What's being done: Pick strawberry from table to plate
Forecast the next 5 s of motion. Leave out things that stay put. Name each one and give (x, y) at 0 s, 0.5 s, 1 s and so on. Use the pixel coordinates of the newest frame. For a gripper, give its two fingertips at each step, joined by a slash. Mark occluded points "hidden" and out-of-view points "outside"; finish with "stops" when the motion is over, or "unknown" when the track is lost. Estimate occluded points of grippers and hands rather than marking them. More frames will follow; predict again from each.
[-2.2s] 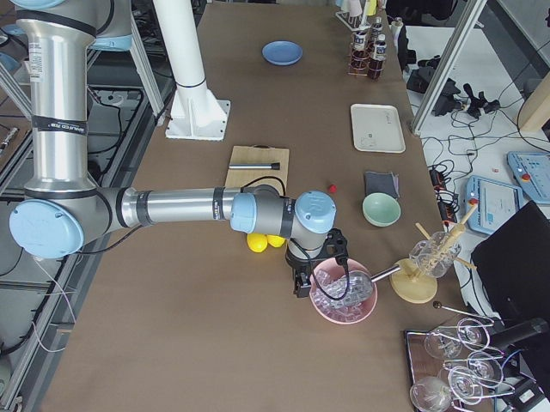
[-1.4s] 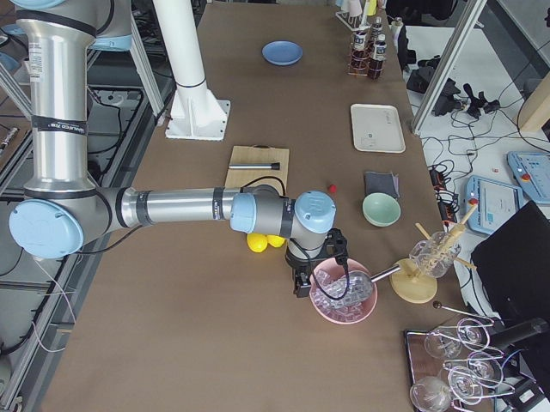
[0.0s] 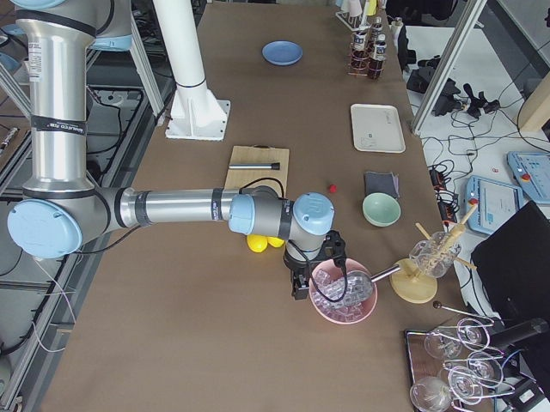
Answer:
blue plate: (282, 52) (282, 52) (282, 52) (282, 52) (282, 52) (282, 52) (282, 52) (282, 53) (282, 54) (283, 55) (297, 67)
robot's left gripper: outside outside outside outside (294, 6)/(293, 11) (294, 25)/(292, 30) (295, 39)/(294, 44) (292, 46)/(290, 50) (290, 47)/(288, 49) (288, 48)/(288, 49) (300, 57)/(300, 57)
robot's right gripper: (289, 264)/(295, 294) (289, 264)/(295, 294) (290, 263)/(296, 293) (290, 261)/(296, 291) (290, 257)/(297, 286) (290, 256)/(298, 286) (289, 257)/(297, 286) (289, 256)/(297, 286) (288, 254)/(296, 283) (285, 247)/(291, 276) (285, 246)/(291, 275)

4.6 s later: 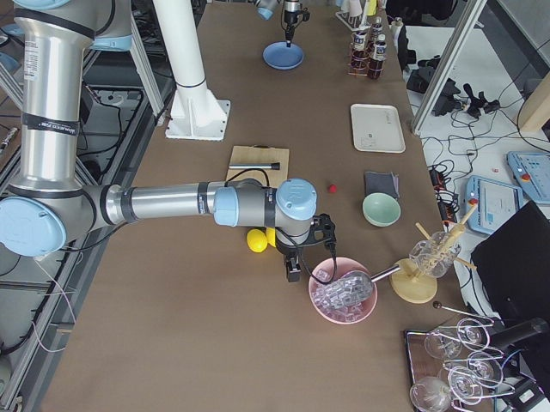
blue plate: (283, 56) (300, 70) (302, 94) (301, 115) (300, 120) stops
robot's left gripper: (288, 49)/(288, 49) (301, 61)/(301, 61) (303, 87)/(303, 88) (298, 104)/(298, 104) (297, 107)/(297, 107) (296, 104)/(298, 107) (293, 90)/(297, 95) (299, 75)/(301, 82) (301, 62)/(300, 70) stops
robot's right gripper: (285, 247)/(291, 276) (286, 246)/(291, 275) (286, 246)/(292, 275) (286, 245)/(292, 274) (286, 242)/(292, 270) (290, 234)/(296, 262) (310, 199)/(315, 224) (321, 174)/(325, 195) (329, 172)/(332, 190) (328, 177)/(331, 194) (330, 179)/(334, 193)

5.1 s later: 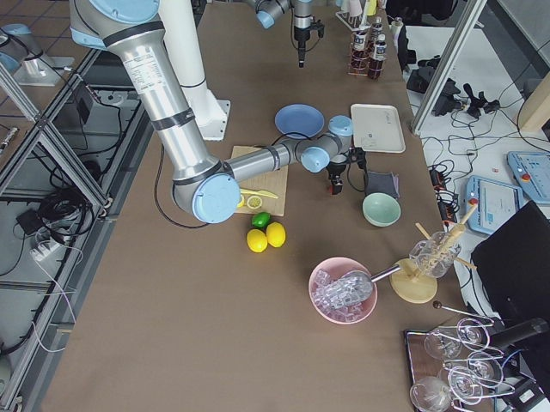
red strawberry: (332, 188) (332, 187) (333, 186) hidden hidden hidden hidden hidden hidden (299, 124) (299, 124)
robot's left gripper: (301, 60)/(300, 69) (301, 61)/(300, 69) (303, 57)/(303, 65) (310, 43)/(308, 51) (316, 33)/(313, 41) (317, 32)/(313, 41) (316, 32)/(313, 41) (316, 32)/(313, 41) (316, 32)/(313, 41) (318, 26)/(315, 34) (322, 6)/(318, 14)
robot's right gripper: (331, 180)/(334, 194) (332, 184)/(334, 193) (336, 175)/(338, 181) (326, 145)/(326, 151) (301, 119)/(300, 125) (295, 120)/(294, 125) (297, 120)/(297, 125) (300, 121)/(299, 126) (302, 118)/(301, 127) (321, 116)/(320, 132) (332, 151)/(336, 170)

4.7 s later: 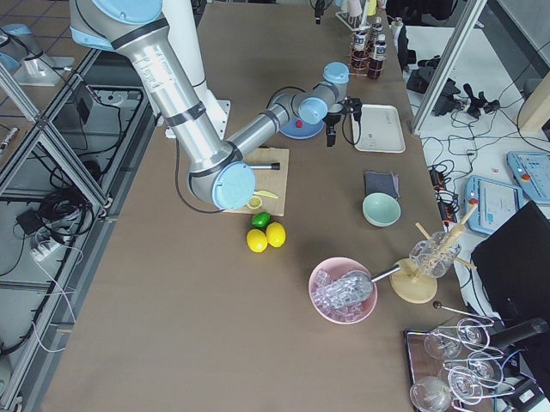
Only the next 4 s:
robot's left gripper: (321, 18)/(317, 27) outside/(315, 7) outside outside outside outside outside stops
robot's right gripper: (328, 128)/(329, 145) (336, 174)/(343, 195) (329, 225)/(340, 252) (317, 247)/(327, 277) (315, 249)/(325, 279) stops

